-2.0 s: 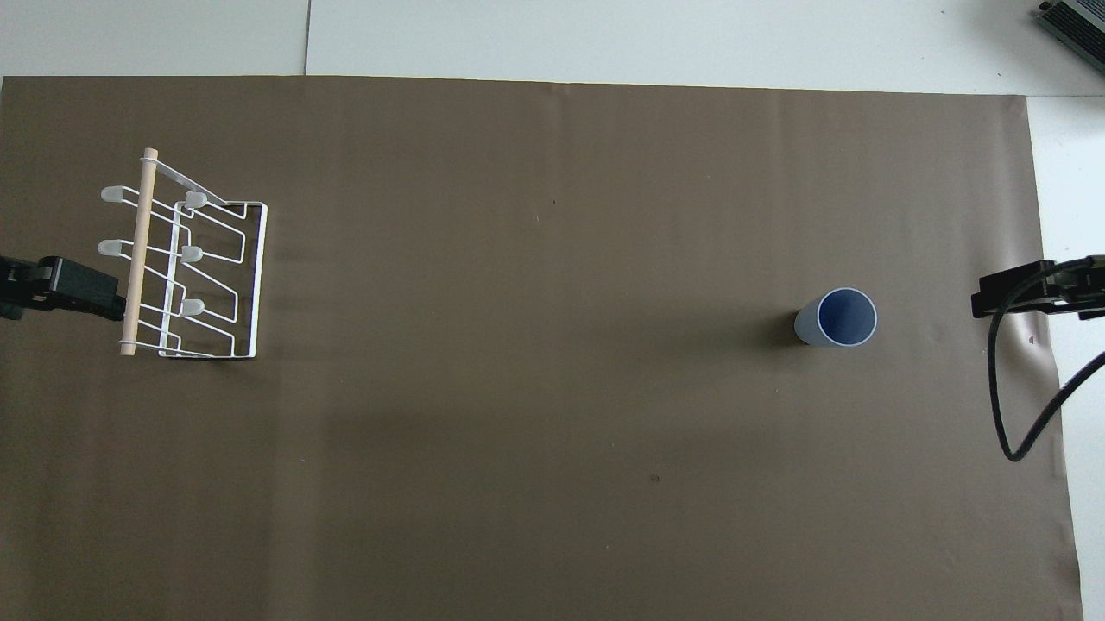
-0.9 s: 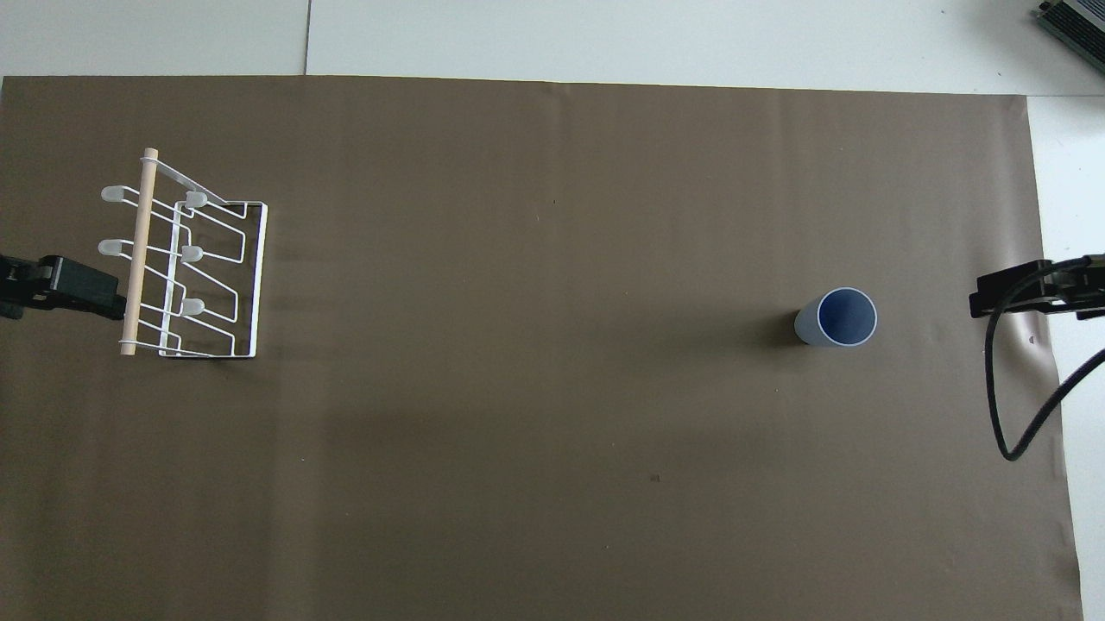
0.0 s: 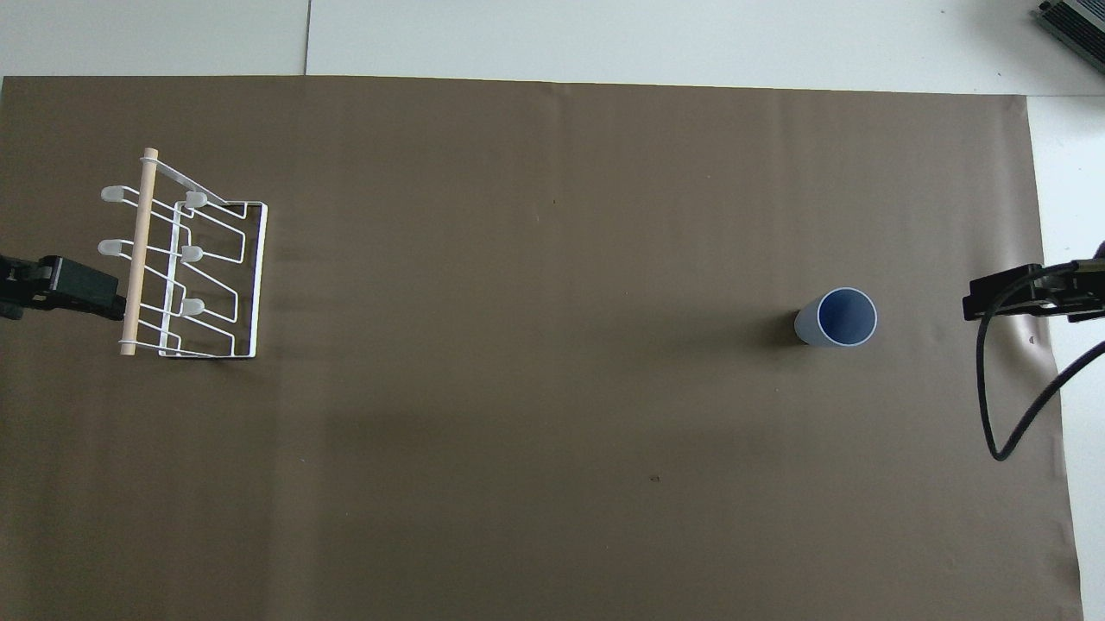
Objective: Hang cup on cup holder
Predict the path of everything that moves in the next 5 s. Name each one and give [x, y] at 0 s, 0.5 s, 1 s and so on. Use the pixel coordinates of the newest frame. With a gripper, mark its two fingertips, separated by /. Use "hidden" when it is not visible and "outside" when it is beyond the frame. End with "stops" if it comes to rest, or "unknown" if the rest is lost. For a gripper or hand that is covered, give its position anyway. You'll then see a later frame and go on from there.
robot's right gripper: [1066, 312]/[969, 309] [1064, 305]/[971, 306] [1020, 293]/[937, 296] [954, 302]/[882, 306] [910, 297]/[845, 299] [895, 309]/[833, 312] [898, 308]/[836, 311] [880, 305]/[835, 308] [875, 306]/[842, 308] [873, 307]/[843, 308] [857, 310]/[854, 310]

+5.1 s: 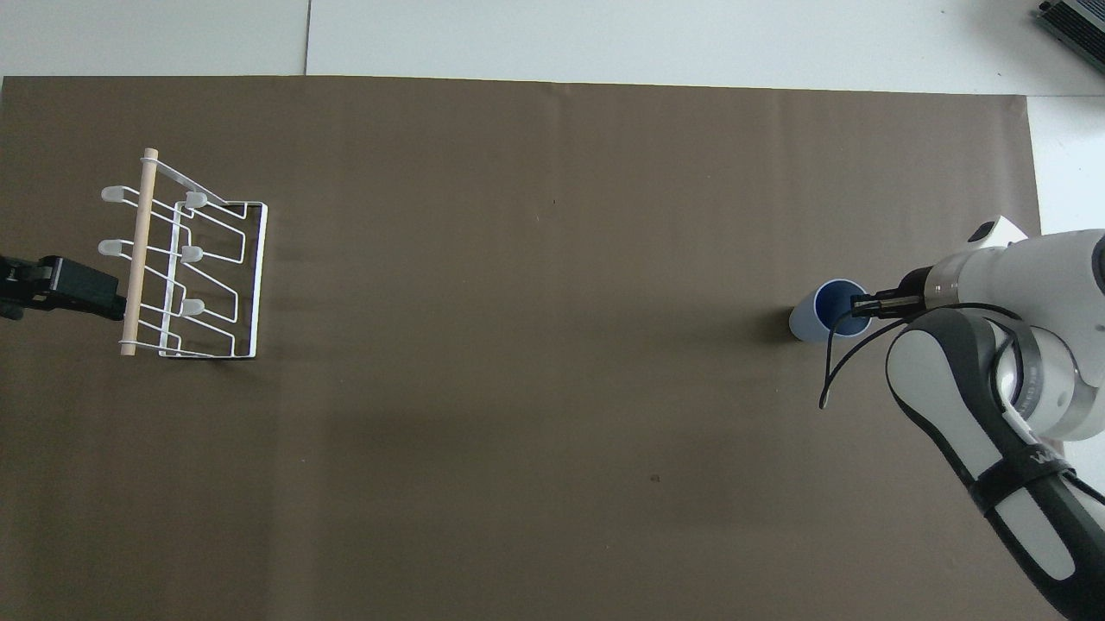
light blue plastic cup: [831, 310] [839, 290] [807, 261] [743, 245] [690, 223] [659, 192] [629, 180] [579, 182] [565, 188] stops
robot's left gripper: [107, 307]/[9, 306] [111, 308]/[14, 307] [113, 310]/[17, 308] [133, 297]/[41, 305] [229, 226]/[164, 281] [331, 170]/[298, 252] [393, 117]/[387, 212] [469, 132]/[471, 228] [482, 125]/[490, 222] [513, 161]/[518, 255] [513, 153]/[527, 247]
robot's right gripper: [856, 310]/[854, 310] [867, 289]/[864, 290] [838, 261]/[836, 261] [773, 249]/[770, 248] [718, 233]/[717, 232] [690, 210]/[689, 208] [654, 209]/[654, 207] [605, 214]/[605, 210] [591, 220]/[592, 216] stops

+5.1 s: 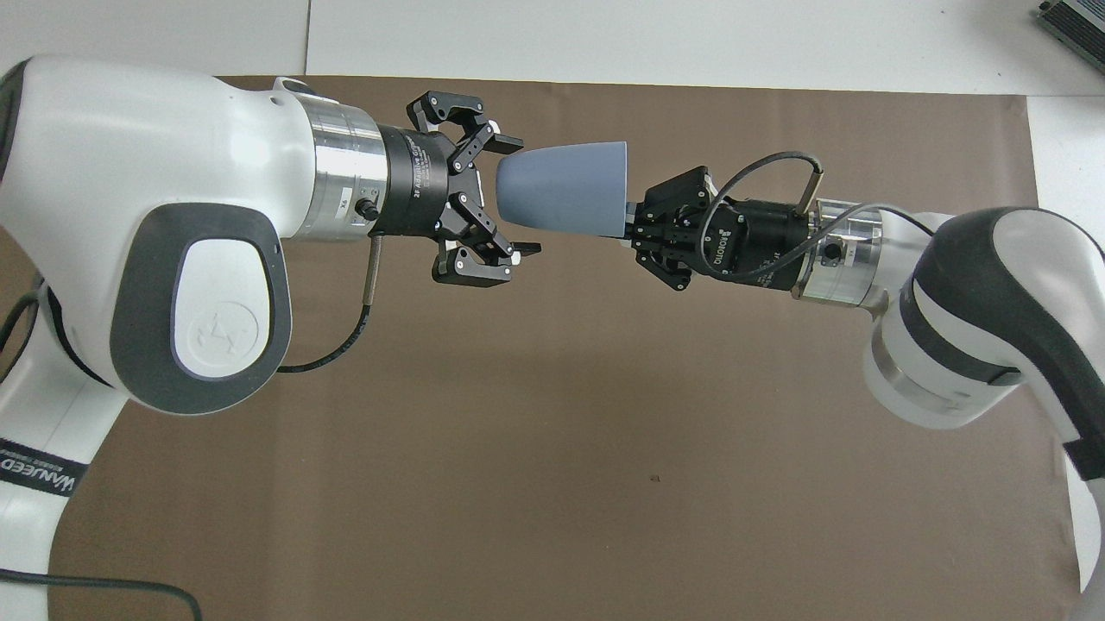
light blue plastic cup: [565, 188] [565, 188] [565, 188] [564, 188] [564, 186] [567, 183] [549, 173] [470, 160] [368, 149] [286, 174] [198, 178]
robot's left gripper: [512, 147]/[528, 242] [518, 133]/[546, 228] [539, 145]/[570, 237] [539, 149]/[566, 232] [537, 150]/[563, 232] [533, 150]/[558, 226] [516, 142]/[543, 217] [440, 122]/[464, 197] [338, 109]/[355, 185] [260, 130]/[263, 201] [168, 131]/[160, 199]
robot's right gripper: [591, 221]/[591, 217] [591, 221]/[591, 218] [592, 220]/[592, 216] [592, 221]/[592, 217] [592, 221]/[592, 216] [593, 226]/[594, 207] [595, 234]/[597, 198] [627, 258]/[623, 199] [696, 277]/[661, 238] [780, 264]/[720, 252] [873, 250]/[799, 250]

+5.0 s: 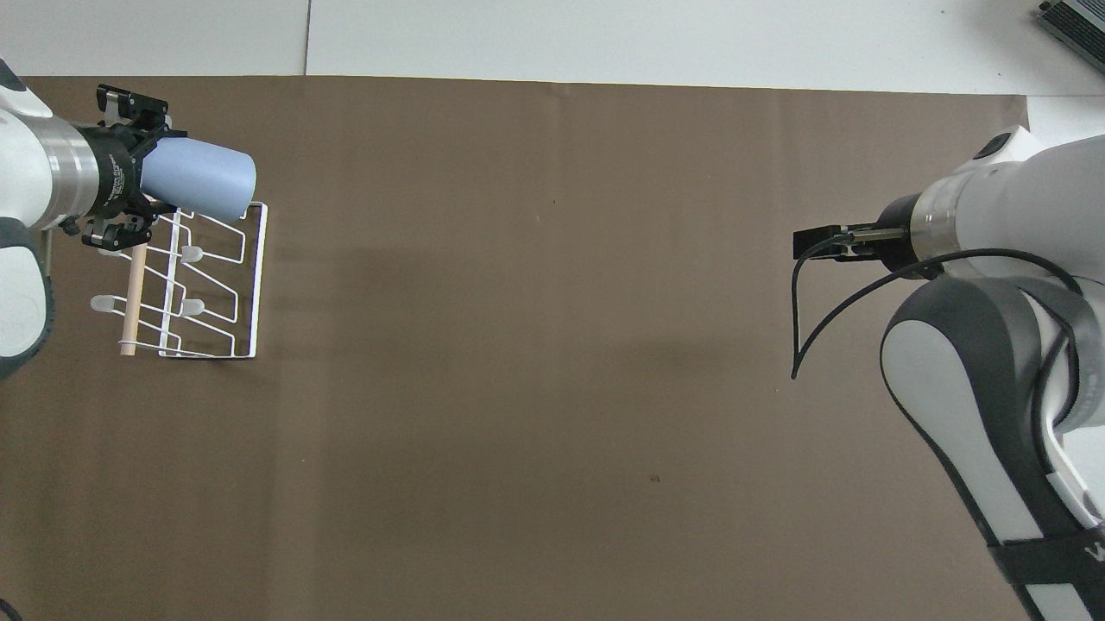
light blue plastic cup: [199, 178] [185, 193] [193, 197] [207, 203] [210, 211] [222, 214] stops
robot's left gripper: [169, 131]/[161, 199] [152, 147]/[125, 204] [172, 150]/[137, 199] [194, 167]/[157, 212] [193, 175]/[155, 217] [191, 172]/[146, 219] [180, 161]/[127, 214] [170, 166]/[103, 213] [154, 190]/[69, 217] [108, 230]/[15, 240] [83, 281]/outside
robot's right gripper: [872, 250]/[798, 250] [977, 259]/[893, 252] [1001, 270]/[916, 261] [1042, 297]/[953, 284] [1051, 308]/[961, 290] [1054, 308]/[964, 291] [1060, 307]/[968, 292] [1061, 307]/[968, 297] [1077, 306]/[981, 300] [1070, 307]/[975, 300] [1066, 308]/[971, 301]

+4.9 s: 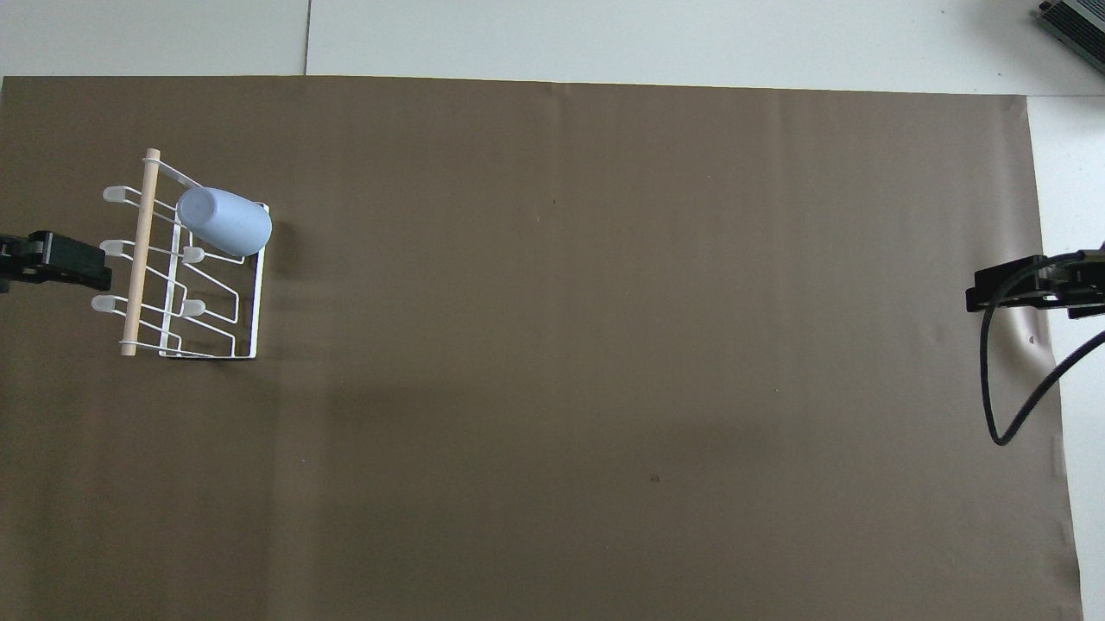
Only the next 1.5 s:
robot's left gripper: [93, 276]/outside [64, 288]/outside [62, 293]/outside [67, 297]/outside

